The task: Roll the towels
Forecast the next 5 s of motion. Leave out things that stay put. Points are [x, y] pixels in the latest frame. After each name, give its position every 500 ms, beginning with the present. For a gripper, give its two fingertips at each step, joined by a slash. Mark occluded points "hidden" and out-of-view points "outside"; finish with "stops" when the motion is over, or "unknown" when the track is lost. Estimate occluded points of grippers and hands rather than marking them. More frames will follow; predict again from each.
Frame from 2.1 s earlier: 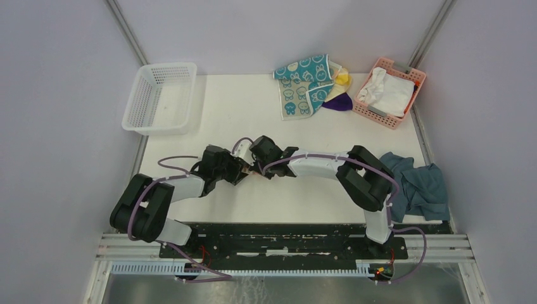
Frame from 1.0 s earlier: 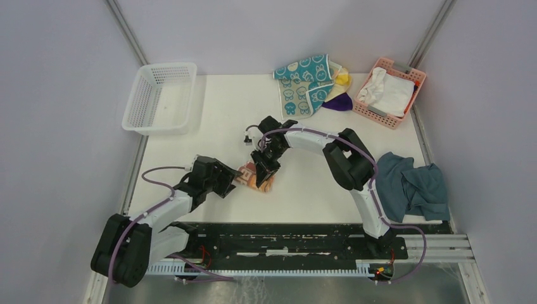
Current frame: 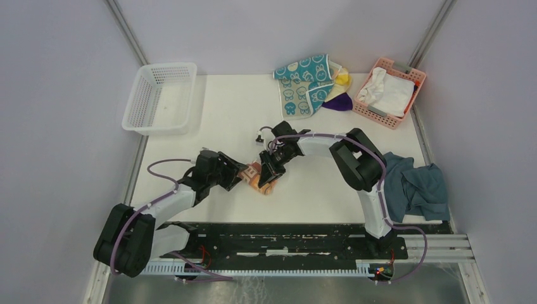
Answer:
robot's left gripper: [241, 178]/[247, 167] [249, 178]/[254, 170] [253, 176]/[257, 171] [251, 177]/[256, 171] [250, 177]/[255, 170] [250, 175]/[255, 169] [246, 171]/[254, 161] [237, 170]/[244, 158] [245, 178]/[252, 168] [249, 178]/[254, 168] [253, 175]/[256, 166]
robot's right gripper: [261, 186]/[262, 186] [261, 186]/[262, 186] [267, 180]/[274, 173] [260, 188]/[264, 179] [262, 188]/[266, 179] [264, 182]/[269, 173] [266, 172]/[266, 172] [263, 173]/[263, 173] [261, 175]/[261, 175] stops

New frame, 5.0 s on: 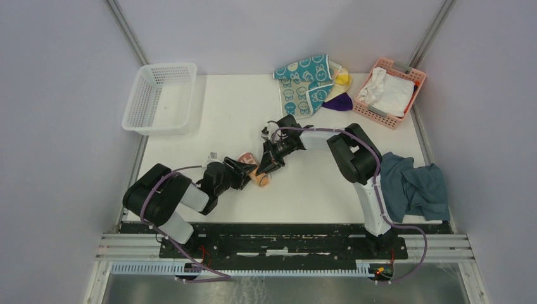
orange rolled towel: [254, 170] [254, 170] [243, 150] [210, 123] [168, 101] [167, 125] [164, 138] [164, 138] [165, 134] [165, 135] [164, 139]
white plastic basket: [161, 98] [161, 98] [161, 98] [161, 98] [161, 98] [161, 106] [159, 113] stops
robot's left gripper: [254, 174]/[257, 166] [254, 173]/[256, 167] [245, 158]/[246, 152] [208, 113]/[207, 107] [166, 104]/[165, 97] [168, 131]/[168, 125] [167, 144]/[168, 137] [167, 143]/[168, 136] [168, 140]/[168, 133] [168, 139]/[168, 132] [166, 146]/[167, 136]
robot's right gripper: [258, 175]/[258, 175] [257, 175]/[260, 175] [280, 167]/[290, 163] [296, 170]/[314, 163] [300, 167]/[318, 160] [302, 167]/[321, 159] [303, 164]/[323, 156] stops

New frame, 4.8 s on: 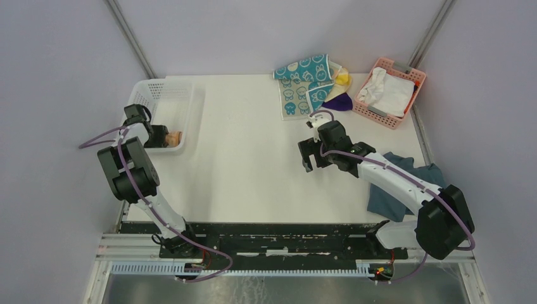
orange rolled towel: [164, 139] [164, 140] [164, 140] [164, 142] [163, 143] [162, 146] [161, 149] stops
teal bunny-print towel: [304, 85] [304, 85] [304, 85] [304, 85] [304, 85] [304, 85] [304, 85] [304, 85] [304, 85] [304, 85] [295, 102]
robot's left gripper: [167, 144]/[167, 135] [166, 148]/[167, 134] [163, 145]/[164, 131] [157, 136]/[157, 120] [163, 125]/[164, 111] [165, 142]/[167, 128] [158, 137]/[162, 122] [184, 113]/[197, 103] [204, 129]/[224, 126] stops
robot's right gripper: [304, 163]/[324, 154] [304, 162]/[325, 153] [304, 161]/[324, 152] [304, 160]/[324, 151] [306, 162]/[326, 152] [306, 163]/[327, 154] [306, 160]/[327, 151] [308, 137]/[330, 130] [309, 116]/[329, 116] [309, 107]/[317, 107] [304, 121]/[304, 121]

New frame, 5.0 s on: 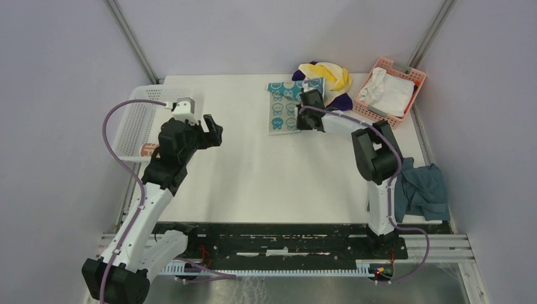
teal bunny-print towel: [294, 104] [265, 166] [297, 186] [300, 187] [299, 184] [296, 180] [297, 181] [297, 180] [295, 180] [295, 172] [295, 174]
robot's left gripper: [200, 128]/[221, 127] [215, 133]/[233, 132] [252, 152]/[267, 153] [281, 161]/[296, 166] [280, 166]/[284, 168] [222, 147]/[236, 146] [248, 154]/[263, 154] [253, 140]/[266, 139] [250, 142]/[250, 142] [213, 139]/[214, 138] [206, 151]/[218, 147]
robot's right gripper: [299, 126]/[299, 126] [295, 169]/[295, 169] [333, 177]/[333, 177] [334, 174]/[334, 174] [338, 172]/[338, 172] [344, 172]/[344, 172] [339, 169]/[339, 169] [339, 169]/[339, 169] [342, 168]/[342, 168] [352, 165]/[352, 165] [345, 148]/[355, 151]

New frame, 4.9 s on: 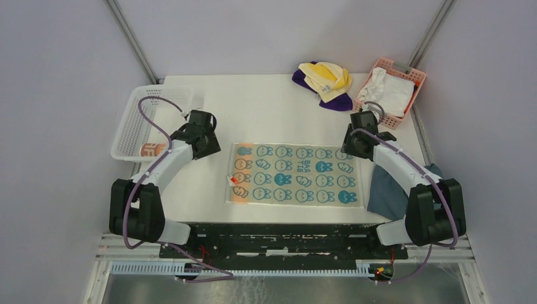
teal bunny-print towel: [295, 174] [295, 174] [295, 174] [295, 173] [295, 173] [295, 173] [296, 172] [297, 171] [297, 171] [297, 171] [292, 156]
robot's left gripper: [204, 154]/[216, 150] [232, 149]/[243, 146] [224, 152]/[234, 149] [221, 130]/[234, 130] [224, 126]/[236, 130] [228, 132]/[238, 139] [228, 134]/[237, 140] [230, 136]/[237, 141] [232, 141]/[238, 145] [235, 144]/[235, 145] [232, 122]/[232, 122]
robot's right gripper: [345, 149]/[355, 152] [342, 145]/[353, 147] [334, 147]/[345, 148] [336, 126]/[349, 123] [352, 139]/[360, 134] [350, 147]/[356, 142] [351, 145]/[355, 142] [353, 144]/[353, 144] [353, 144]/[353, 144] [353, 144]/[353, 144] [352, 128]/[352, 128]

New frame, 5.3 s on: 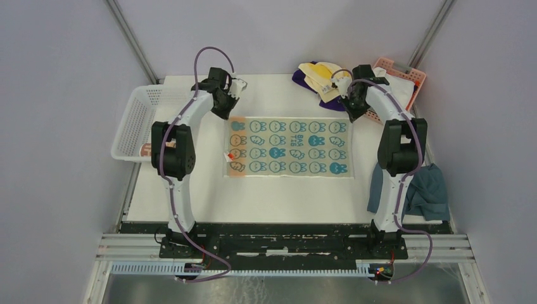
teal bunny-print towel: [289, 147] [290, 148] [289, 144] [290, 151] [291, 157] [291, 158] [291, 158] [292, 156] stops
robot's left gripper: [227, 118]/[227, 118] [222, 119]/[222, 119] [222, 122]/[222, 122] [224, 137]/[224, 137] [225, 156]/[225, 156] [226, 169]/[226, 169] [224, 155]/[224, 155] [225, 129]/[225, 129] [224, 134]/[224, 134] [226, 147]/[226, 147] [229, 157]/[229, 157]
robot's right gripper: [353, 120]/[353, 120] [355, 119]/[355, 119] [356, 117]/[356, 117] [356, 131]/[356, 131] [359, 139]/[359, 139] [358, 151]/[358, 151] [357, 147]/[357, 147] [359, 122]/[359, 122] [357, 120]/[357, 120] [359, 131]/[359, 131] [360, 144]/[360, 144]

